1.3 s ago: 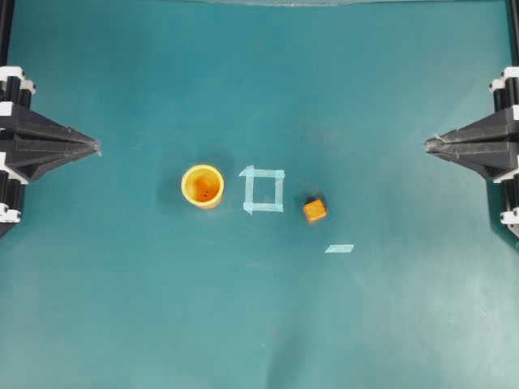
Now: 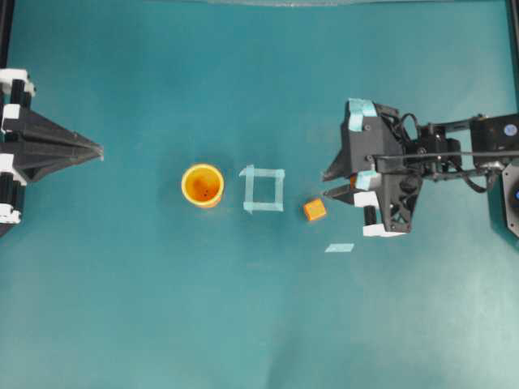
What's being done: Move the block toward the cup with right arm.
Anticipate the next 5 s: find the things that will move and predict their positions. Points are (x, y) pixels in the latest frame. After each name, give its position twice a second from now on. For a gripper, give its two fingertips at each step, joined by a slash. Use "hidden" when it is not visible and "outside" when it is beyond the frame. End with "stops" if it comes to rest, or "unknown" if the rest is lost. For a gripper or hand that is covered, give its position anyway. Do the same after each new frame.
orange block: (315, 211) hidden hidden hidden hidden hidden (270, 188) (233, 159) (203, 150) (200, 149) (197, 148)
robot's right gripper: (326, 205)/(324, 166) (324, 220)/(321, 167) (313, 226)/(310, 176) (312, 235)/(308, 186) (314, 231)/(310, 195) (295, 224)/(292, 185) (274, 206)/(273, 165) (234, 183)/(236, 142) (201, 174)/(204, 133) (192, 171)/(196, 130) (192, 172)/(196, 130)

